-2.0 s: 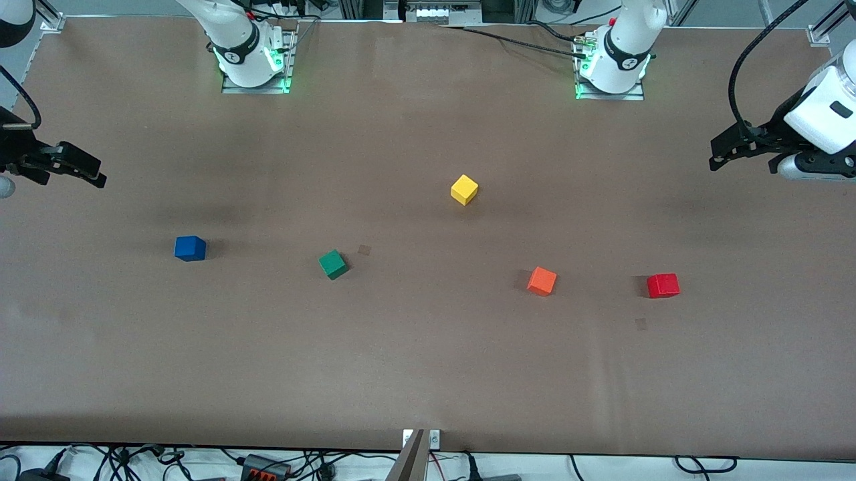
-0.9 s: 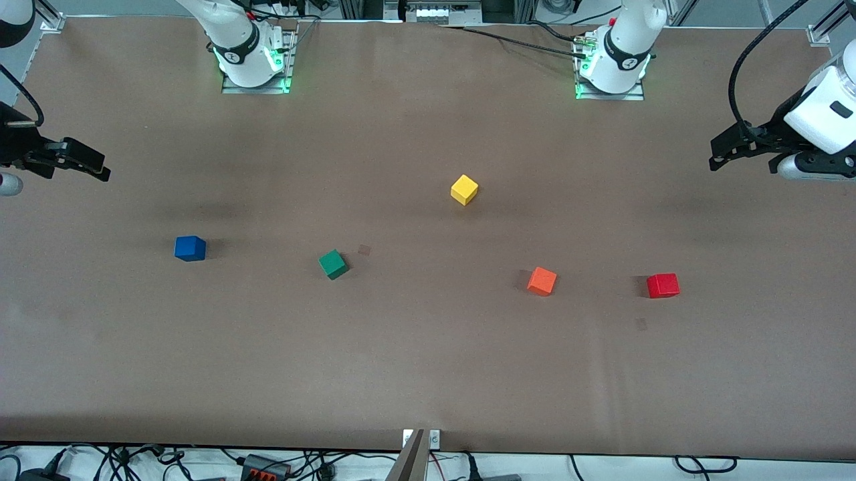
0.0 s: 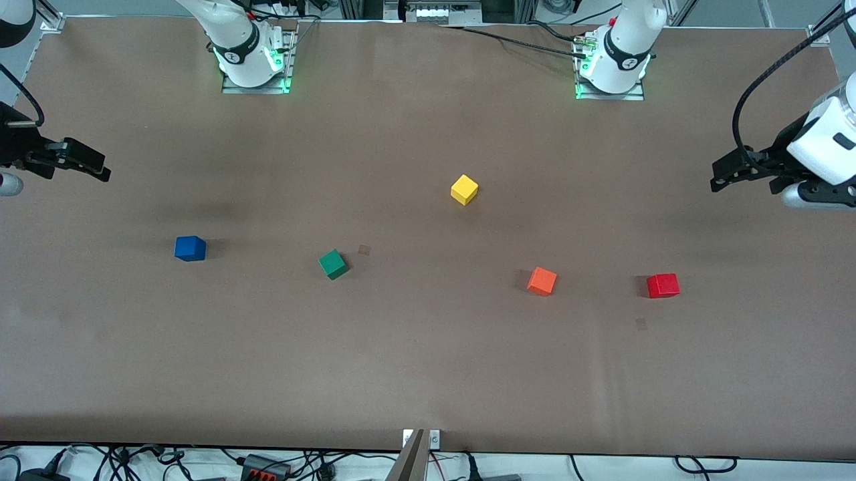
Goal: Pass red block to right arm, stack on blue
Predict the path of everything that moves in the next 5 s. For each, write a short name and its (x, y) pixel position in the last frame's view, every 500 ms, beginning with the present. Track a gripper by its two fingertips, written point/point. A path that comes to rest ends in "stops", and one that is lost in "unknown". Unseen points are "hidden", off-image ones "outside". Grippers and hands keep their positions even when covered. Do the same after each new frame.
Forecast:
red block: (663, 286) (663, 286) (663, 286) (663, 286) (663, 286) (663, 286) (663, 286) (667, 287) (672, 288) (645, 270) (603, 244)
robot's left gripper: (714, 186)/(768, 189) (719, 216)/(773, 218) (704, 228)/(755, 230) (676, 249)/(719, 249) (663, 269)/(703, 272) (656, 279)/(693, 282) (649, 282)/(685, 284) (650, 286)/(676, 286) (655, 290)/(676, 291) (670, 272)/(693, 278) (617, 245)/(635, 261)
robot's right gripper: (54, 174)/(106, 177) (55, 177)/(106, 179) (59, 181)/(110, 183) (61, 184)/(112, 186) (85, 189)/(132, 190) (184, 202)/(226, 194) (244, 195)/(278, 185) (298, 188)/(322, 178) (329, 195)/(340, 184) (349, 211)/(346, 202) (354, 212)/(351, 200)

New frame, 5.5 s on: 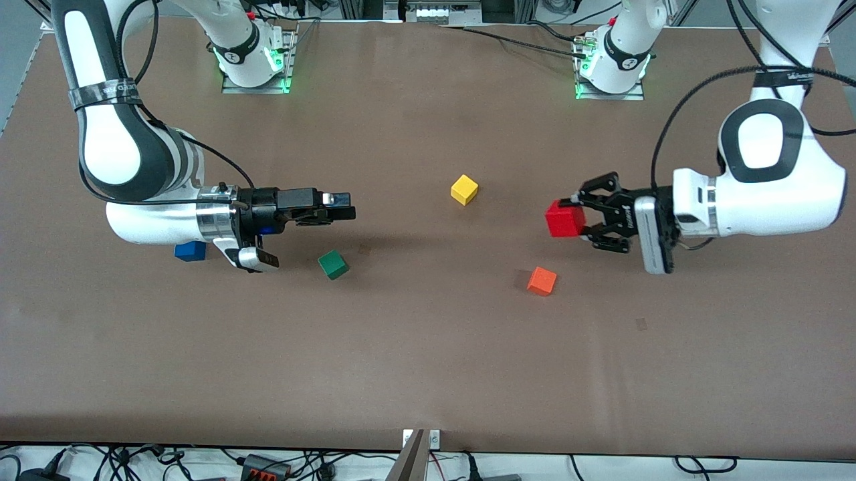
red block: (564, 219) (480, 207) (419, 214) (385, 209) (384, 209) (384, 210) (384, 211) (385, 212) (384, 213) (379, 215) (336, 230)
robot's left gripper: (560, 206)/(566, 231) (478, 194)/(477, 225) (409, 202)/(410, 232) (383, 199)/(386, 228) (381, 199)/(385, 229) (380, 198)/(383, 228) (379, 198)/(383, 228) (380, 199)/(383, 229) (383, 192)/(388, 236) (402, 188)/(405, 240) (480, 196)/(473, 245)
robot's right gripper: (355, 211)/(351, 199) (359, 211)/(351, 203) (364, 208)/(357, 199) (375, 208)/(370, 202) (379, 207)/(374, 201) (390, 211)/(391, 202) (390, 212)/(391, 204) (393, 211)/(394, 206) (393, 212)/(395, 206) (389, 214)/(391, 208) (340, 233)/(347, 228)

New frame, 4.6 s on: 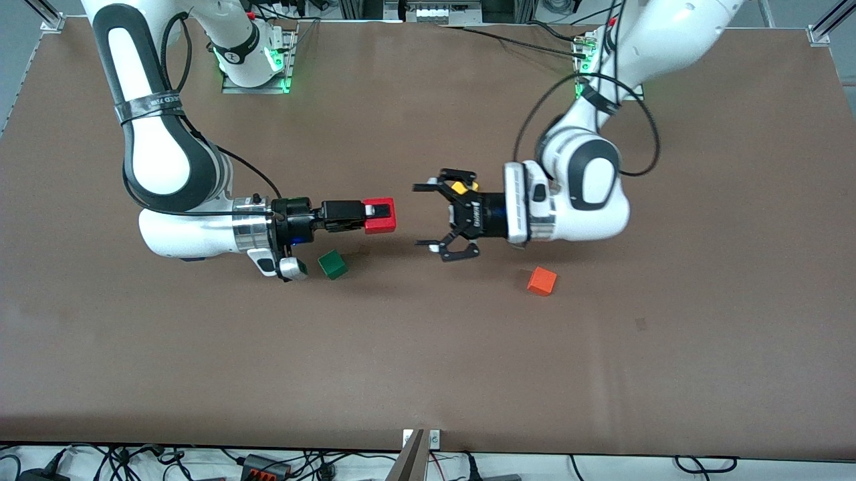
red block: (379, 215) (329, 231) (256, 238) (198, 239) (174, 235) (174, 236) (177, 239) stops
robot's left gripper: (412, 190)/(413, 241) (484, 196)/(477, 245) (532, 195)/(522, 240) (592, 208)/(594, 251) (637, 211)/(667, 246) (696, 198)/(747, 218) (726, 185)/(780, 184) (727, 166)/(784, 167) stops
robot's right gripper: (386, 216)/(389, 209) (333, 234)/(342, 229) (251, 240)/(267, 236) (181, 238)/(203, 234) (160, 232)/(183, 230) (163, 239)/(185, 237) (164, 242)/(186, 241) stops

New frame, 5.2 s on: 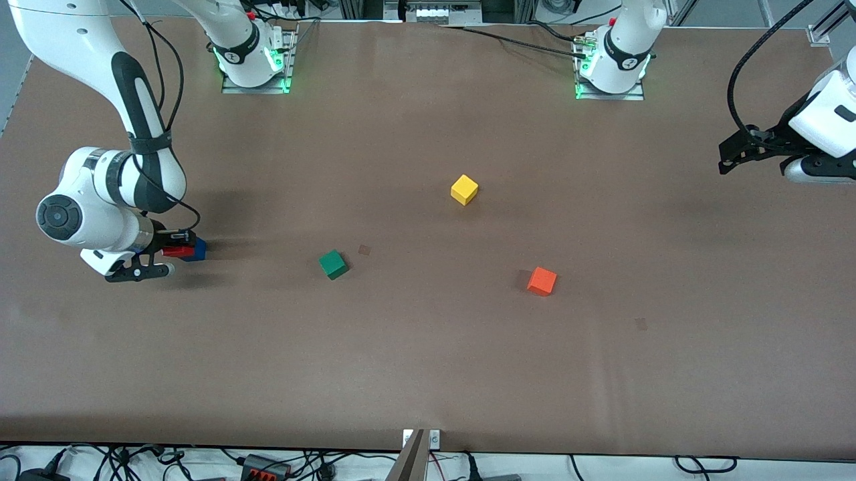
robot's right gripper: (168, 245)/(190, 243) (163, 245)/(192, 242) (140, 248)/(179, 244) (94, 231)/(140, 230) (59, 223)/(110, 223) (49, 223)/(102, 226) (27, 218)/(79, 221) (21, 211)/(76, 213) (28, 207)/(81, 210) (41, 178)/(93, 181) (43, 180)/(95, 183)

